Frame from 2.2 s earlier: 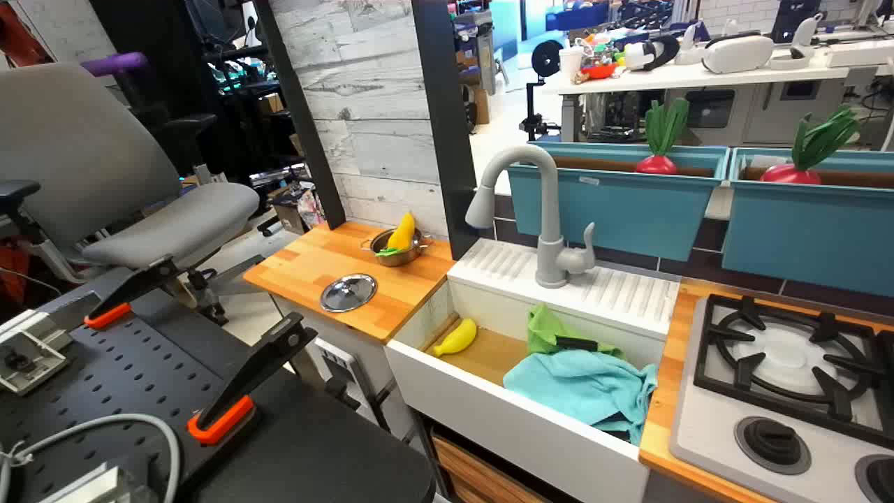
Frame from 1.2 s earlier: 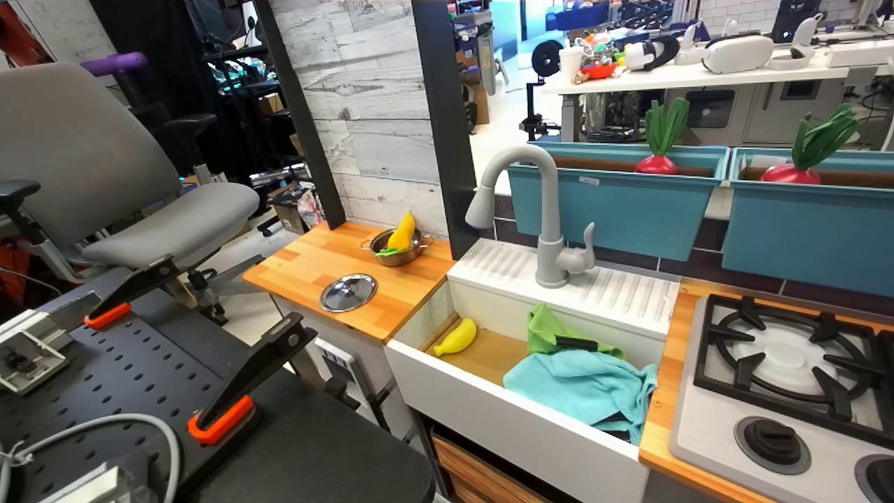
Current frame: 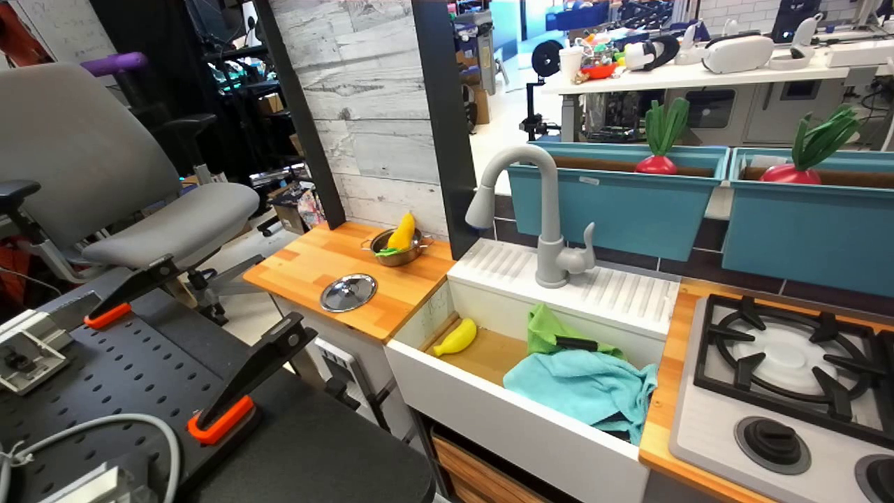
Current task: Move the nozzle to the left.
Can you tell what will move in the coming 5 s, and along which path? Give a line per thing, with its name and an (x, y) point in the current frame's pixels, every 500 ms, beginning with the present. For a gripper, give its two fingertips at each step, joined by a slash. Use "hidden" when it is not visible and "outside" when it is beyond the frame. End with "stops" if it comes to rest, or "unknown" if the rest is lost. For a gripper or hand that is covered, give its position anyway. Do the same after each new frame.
gripper: outside outside outside outside outside outside/(343, 14) outside/(339, 4) (397, 54)/(356, 56) (461, 157)/(420, 137) (500, 188)/(461, 163) (495, 195)/(463, 166)

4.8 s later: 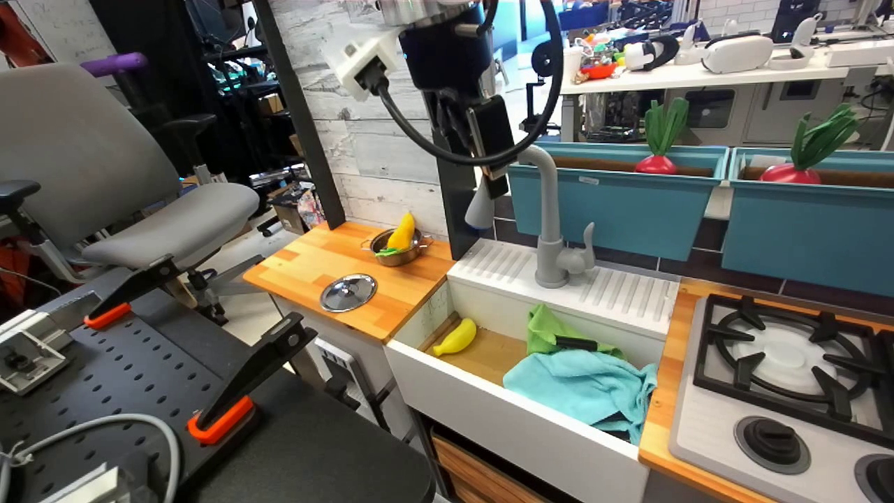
gripper: (497, 194)/(463, 165) (501, 198)/(473, 171) (501, 194)/(490, 183) (498, 190)/(490, 182) (497, 184)/(491, 175) (501, 177)/(489, 155) (510, 178)/(489, 140) (510, 179)/(490, 140) (502, 184)/(477, 148) (469, 177)/(439, 145) (448, 168)/(417, 138)

